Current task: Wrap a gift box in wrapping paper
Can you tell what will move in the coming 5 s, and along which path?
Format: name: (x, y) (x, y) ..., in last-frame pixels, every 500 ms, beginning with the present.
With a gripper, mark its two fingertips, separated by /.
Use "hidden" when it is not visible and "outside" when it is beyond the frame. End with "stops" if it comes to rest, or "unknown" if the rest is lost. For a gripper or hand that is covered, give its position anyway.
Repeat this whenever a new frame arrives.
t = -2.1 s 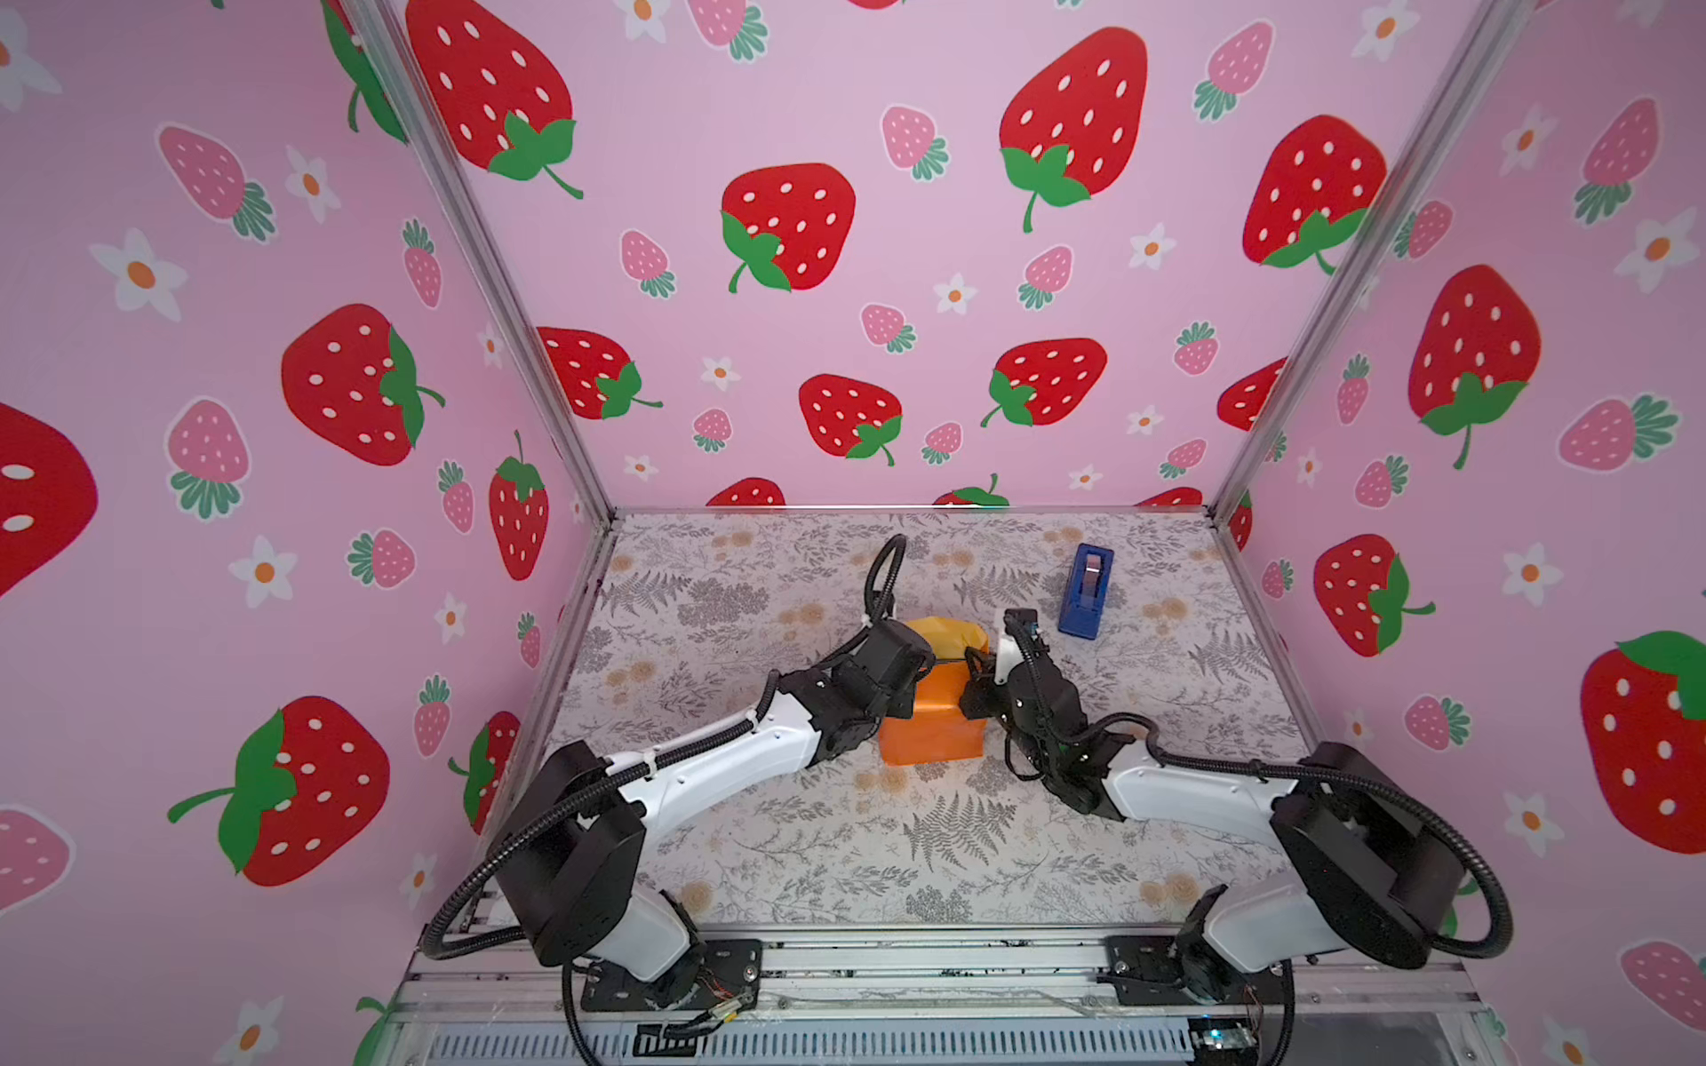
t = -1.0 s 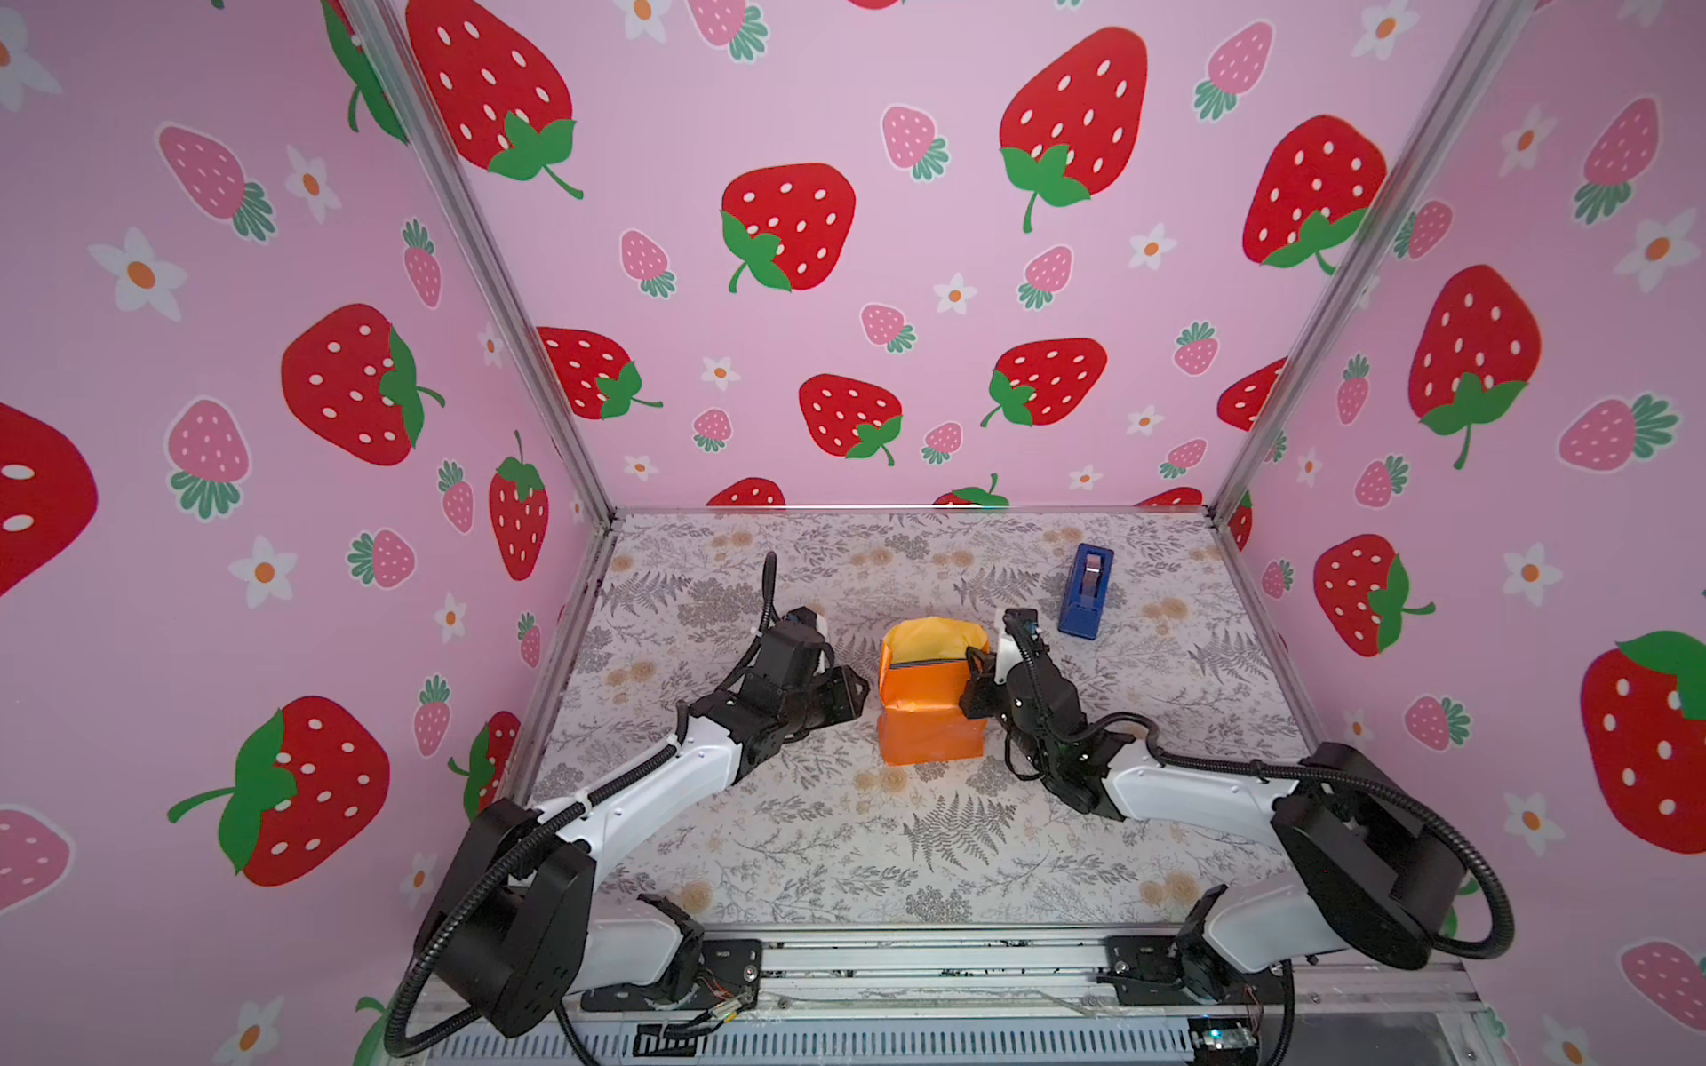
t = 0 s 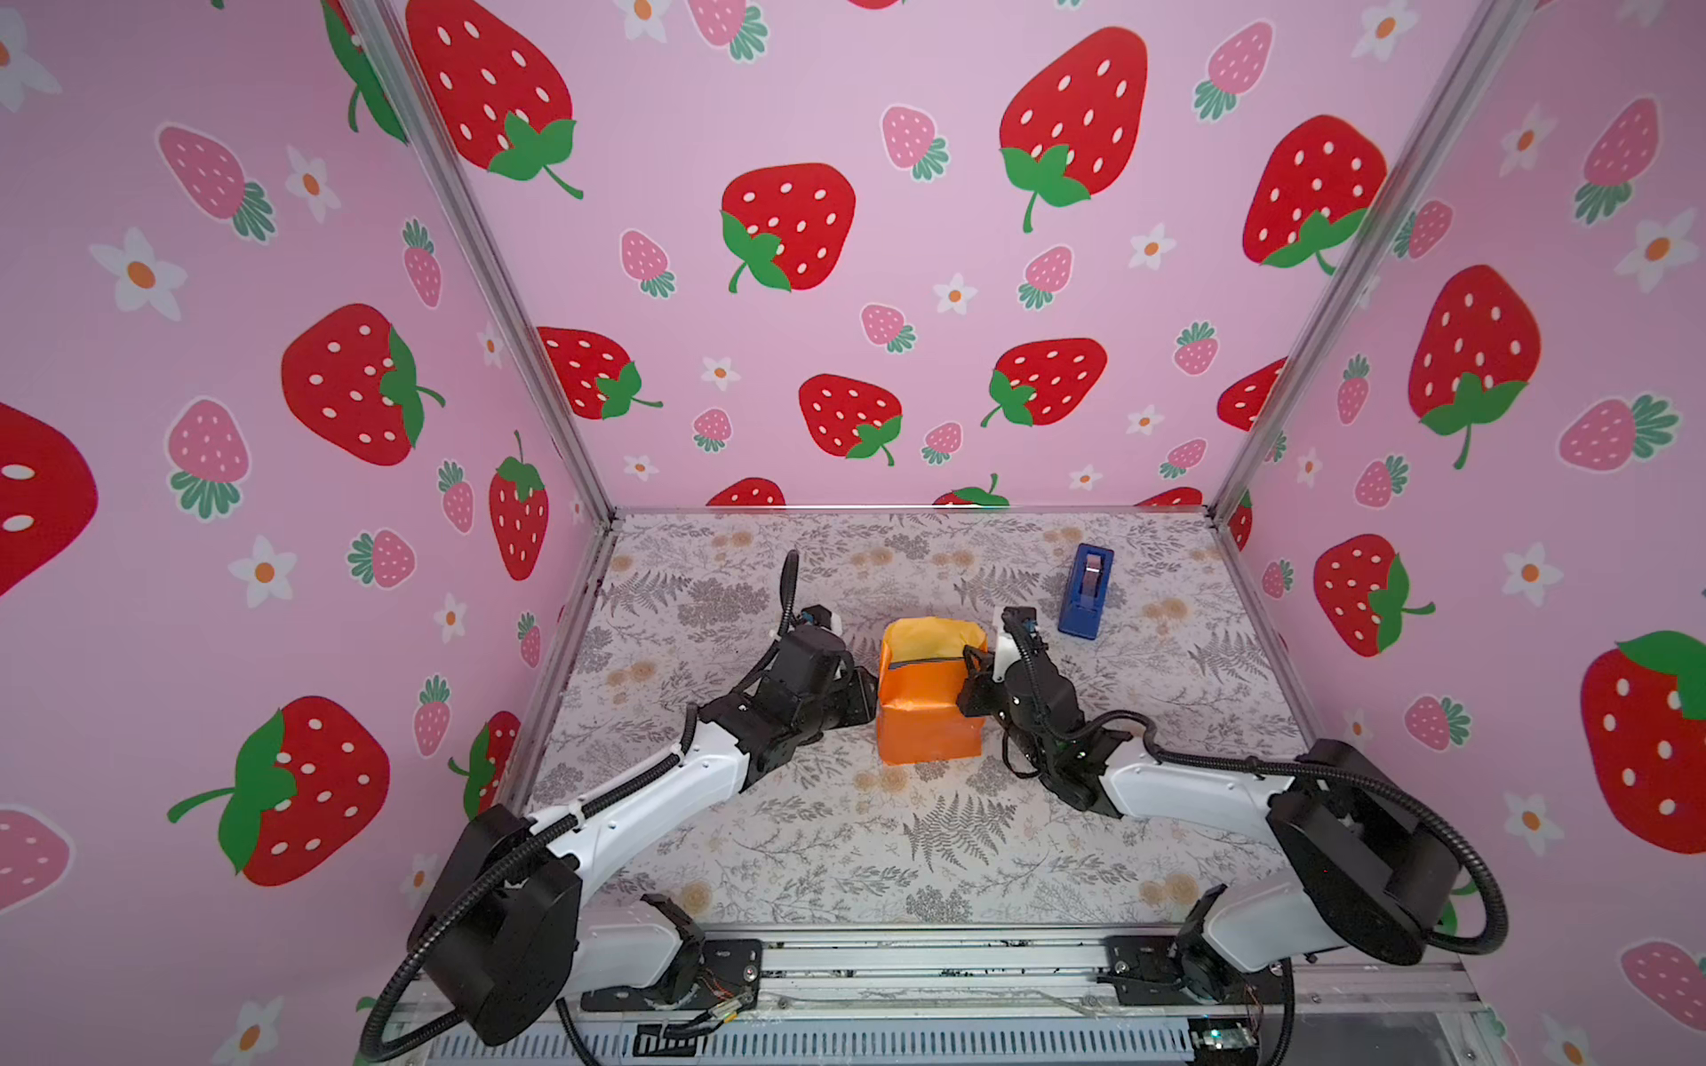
robot's right gripper: (966, 650)/(966, 650) (966, 650)/(966, 650) (966, 650)/(966, 650) (964, 650)/(964, 650) (961, 651)/(968, 652) (926, 647)/(964, 648) (934, 642)/(975, 641) (1007, 653)/(1031, 661) (977, 669)/(1000, 677) (959, 673)/(983, 679) (943, 665)/(970, 672)

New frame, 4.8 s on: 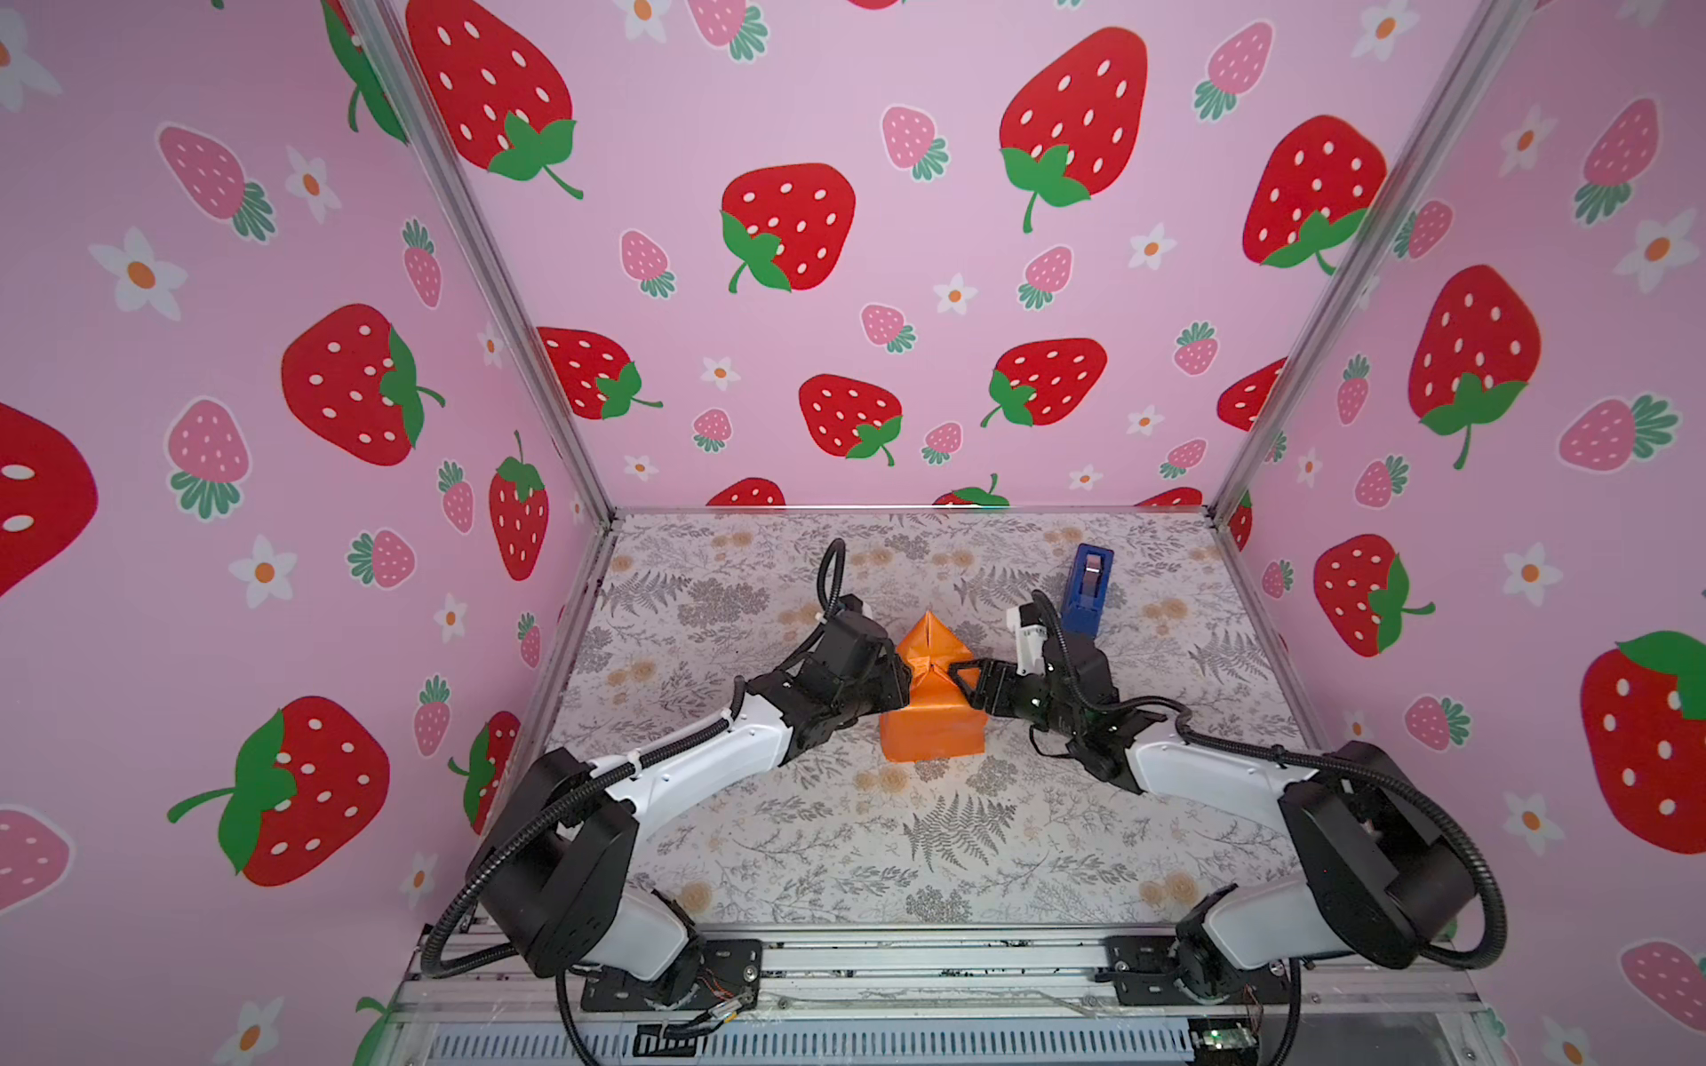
robot's left gripper: (880, 680)/(908, 675) (877, 680)/(909, 675) (885, 676)/(919, 672) (886, 677)/(919, 674) (888, 676)/(921, 673) (888, 676)/(921, 673) (888, 676)/(921, 673) (877, 678)/(912, 677) (858, 604)/(881, 603) (907, 655)/(922, 654) (912, 654)/(928, 655)

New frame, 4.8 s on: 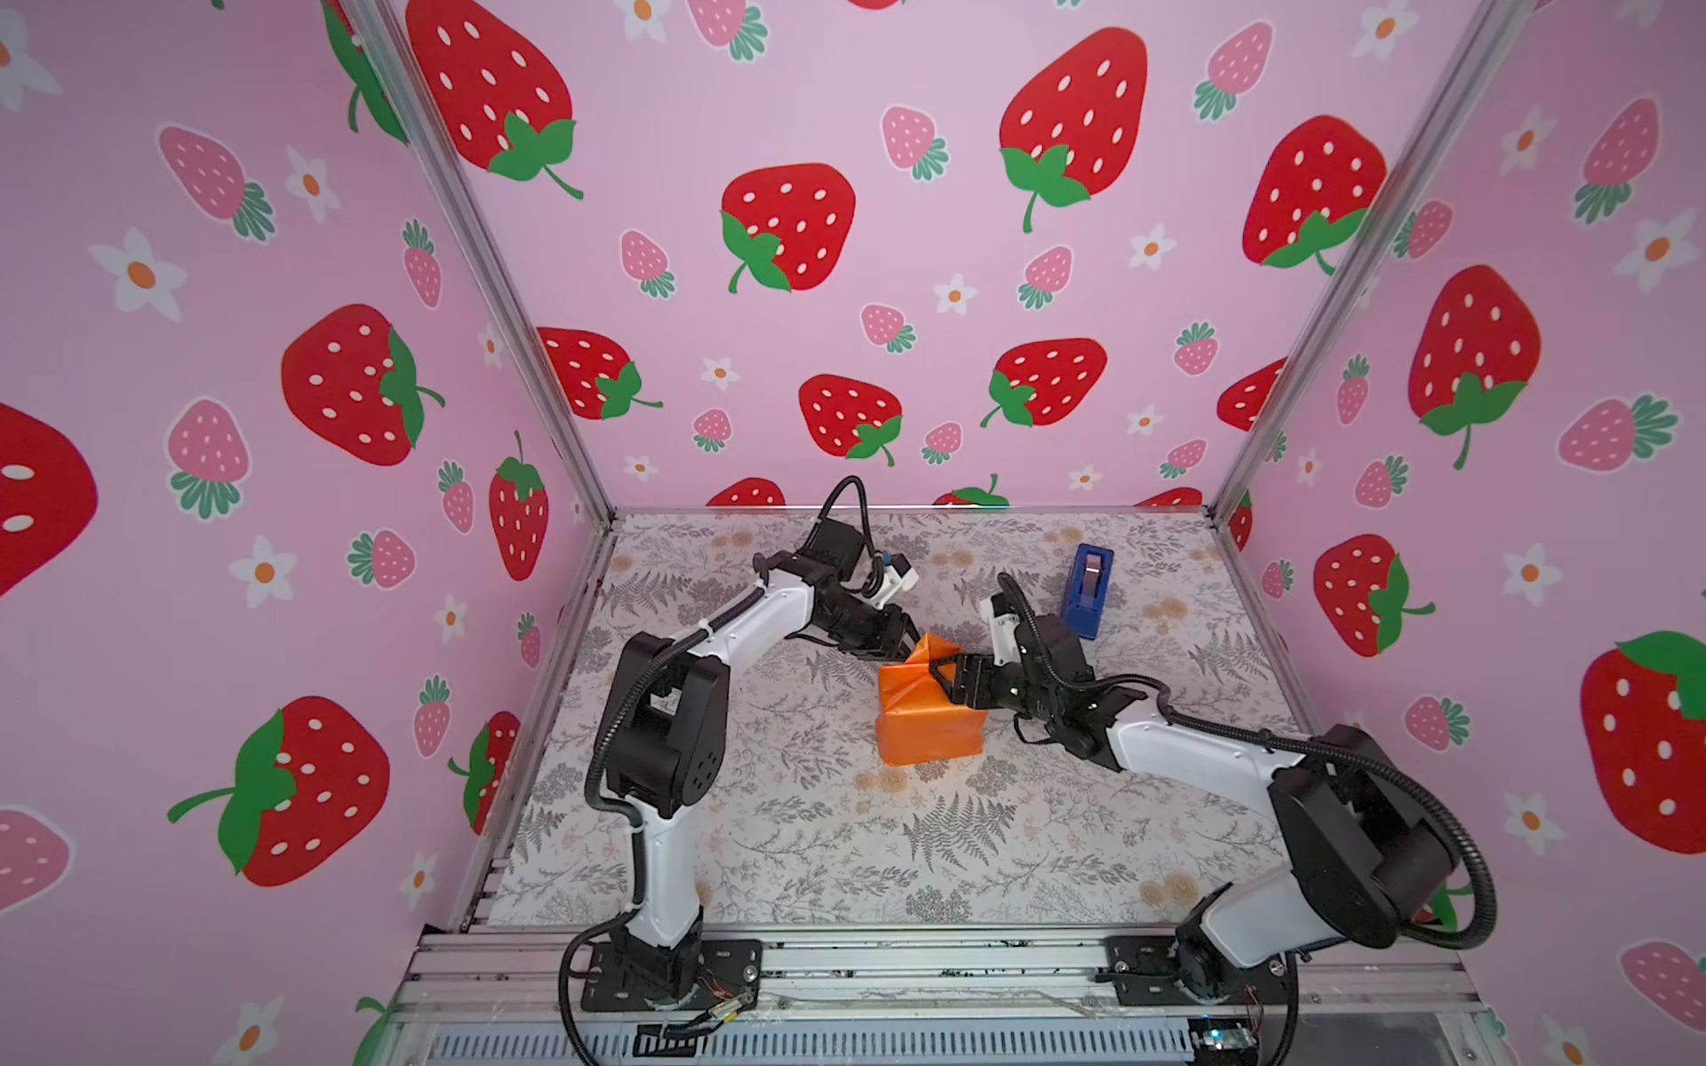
robot's left gripper: (913, 656)/(928, 656) (912, 655)/(928, 656) (917, 668)/(933, 671) (913, 674)/(934, 682) (914, 680)/(935, 689) (913, 680)/(934, 690) (908, 695)/(931, 705) (905, 702)/(931, 712) (907, 703)/(934, 715) (912, 691)/(930, 697) (938, 727)/(939, 727)
robot's right gripper: (931, 666)/(964, 669) (942, 668)/(979, 670) (965, 681)/(995, 684) (961, 683)/(992, 686) (978, 701)/(1012, 706) (965, 744)/(987, 758) (959, 725)/(974, 734) (959, 702)/(984, 722) (944, 711)/(972, 734) stops

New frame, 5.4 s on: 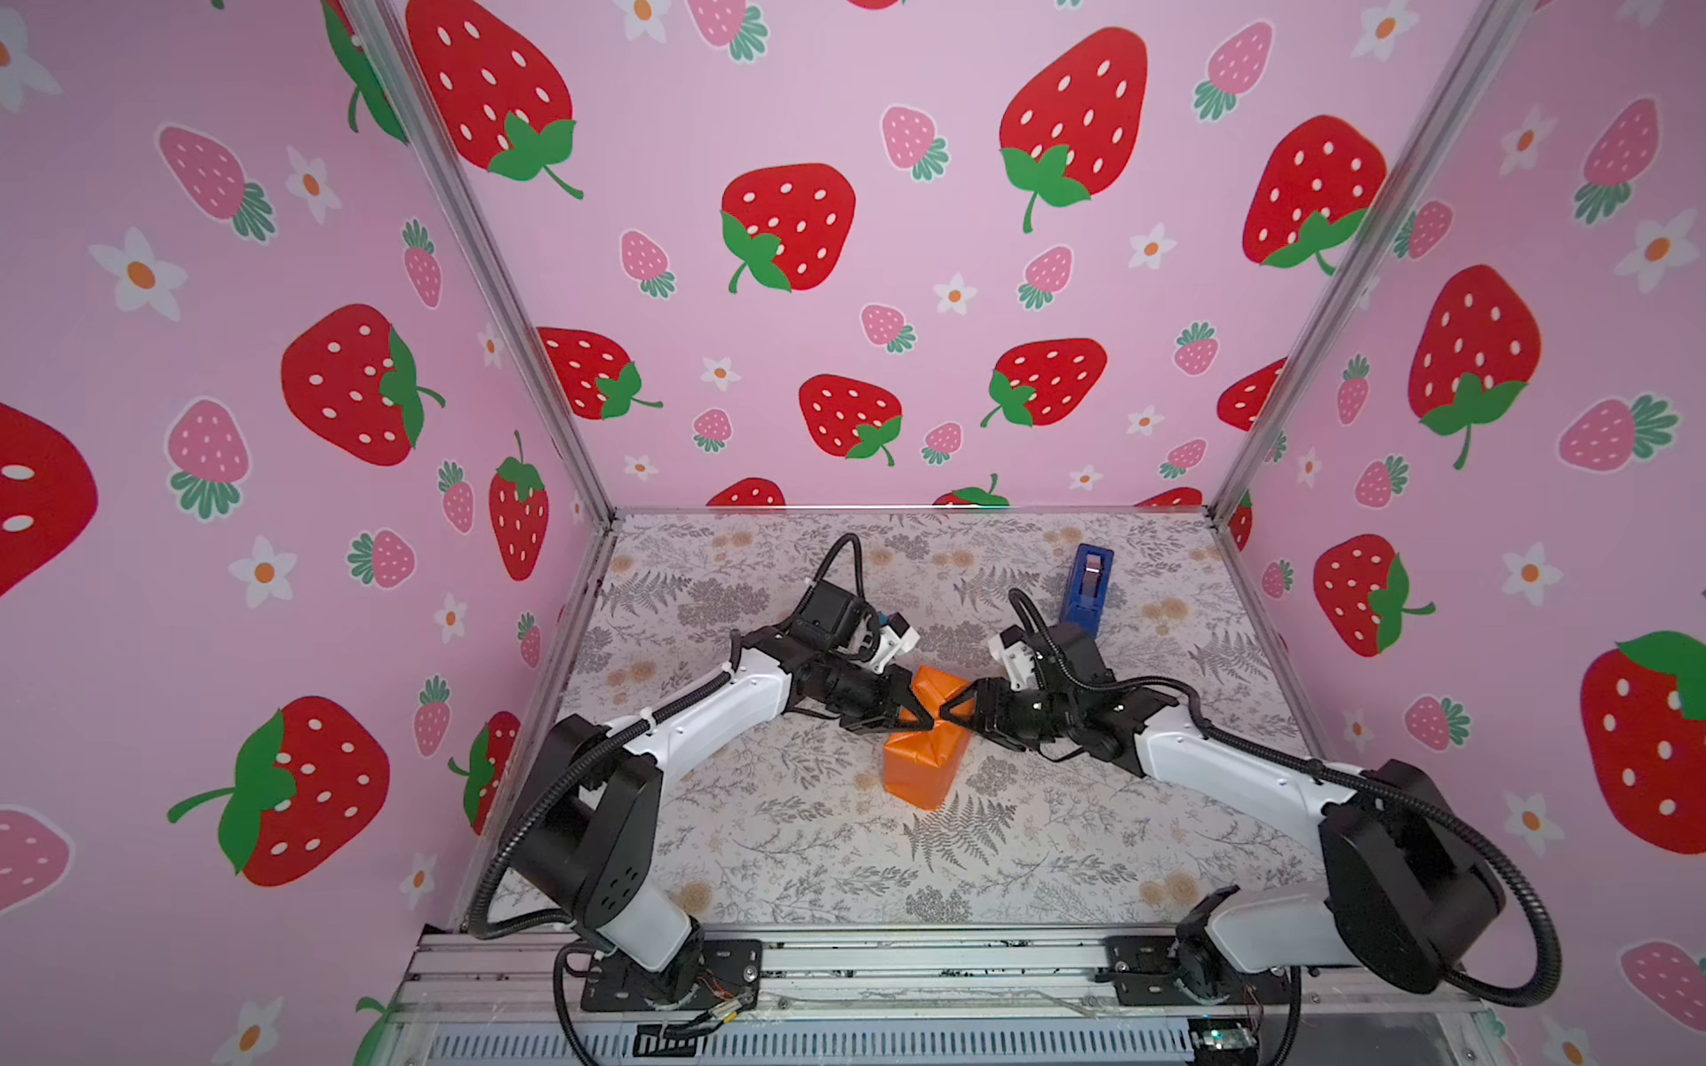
robot's left gripper: (930, 722)/(930, 722) (916, 727)/(917, 727) (917, 728)/(917, 728) (916, 730)/(916, 730) (916, 728)/(917, 728) (926, 737)/(928, 737) (927, 735)/(928, 735) (927, 716)/(928, 715) (929, 715)/(930, 715) (929, 714)/(929, 714) (905, 665)/(925, 664)

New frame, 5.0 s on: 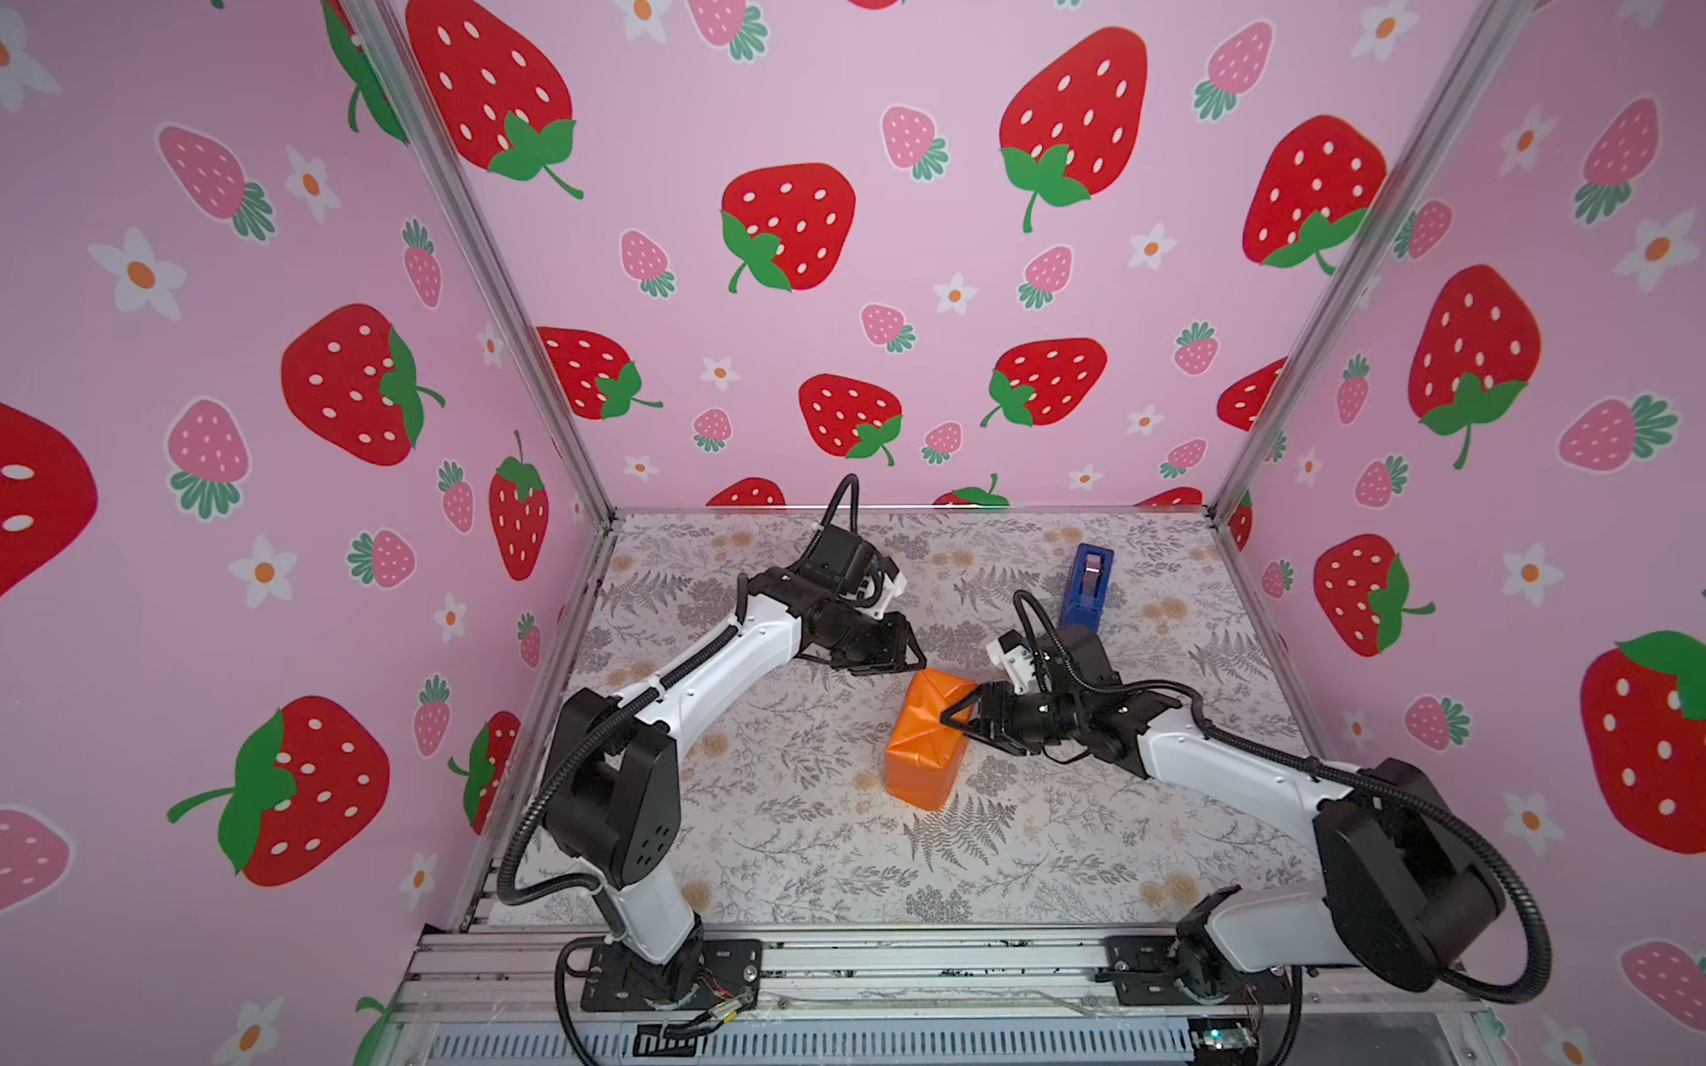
robot's left gripper: (905, 665)/(925, 664) (920, 670)/(923, 670) (901, 691)/(924, 689) (910, 705)/(914, 704) (908, 697)/(913, 697) (934, 724)/(935, 724) stops
robot's right gripper: (944, 718)/(962, 731) (944, 719)/(962, 731) (944, 719)/(960, 730) (946, 719)/(962, 730) (945, 719)/(961, 729) (946, 717)/(964, 729) (974, 681)/(989, 693) (965, 688)/(974, 696) (966, 686)/(966, 686) (959, 668)/(972, 679) (939, 678)/(957, 694)

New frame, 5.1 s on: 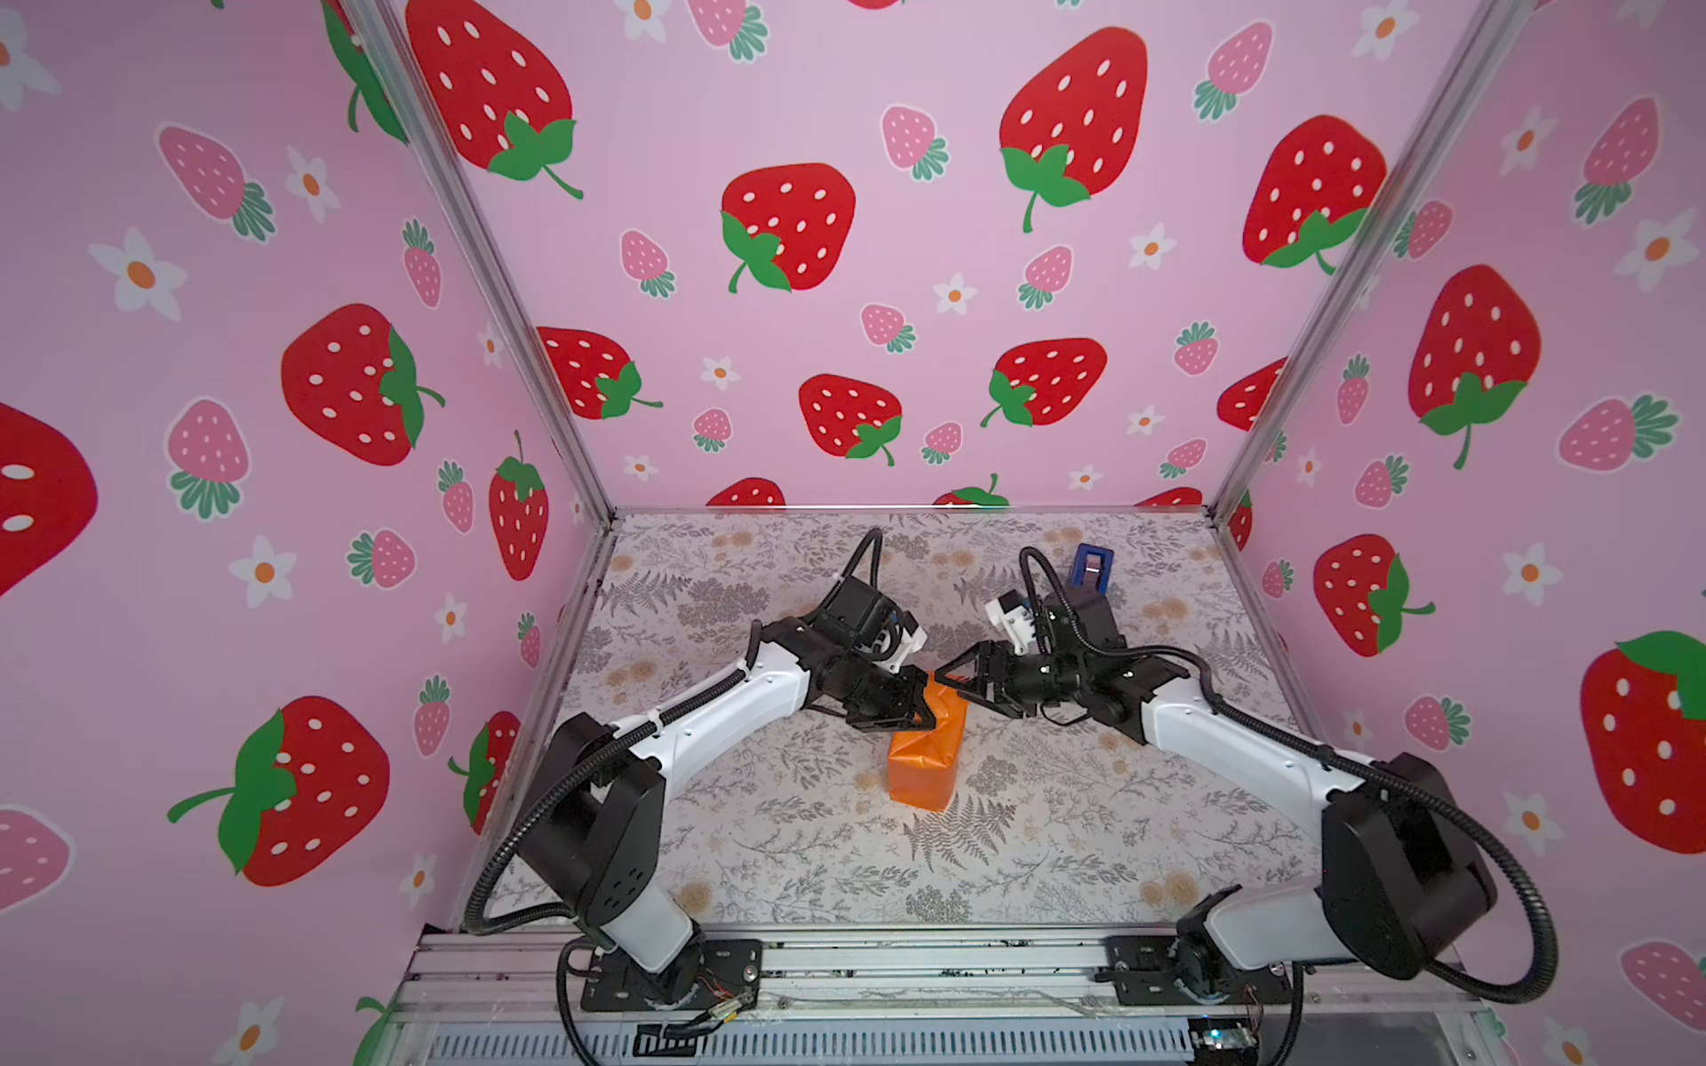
robot's right gripper: (938, 675)/(958, 692) (930, 660)/(950, 684) (941, 651)/(962, 677) (944, 647)/(962, 670) (926, 652)/(944, 674) (939, 658)/(961, 675) (935, 696)/(962, 713) (938, 710)/(955, 721) (938, 710)/(955, 720) (1021, 610)/(1037, 628) (940, 649)/(965, 650)

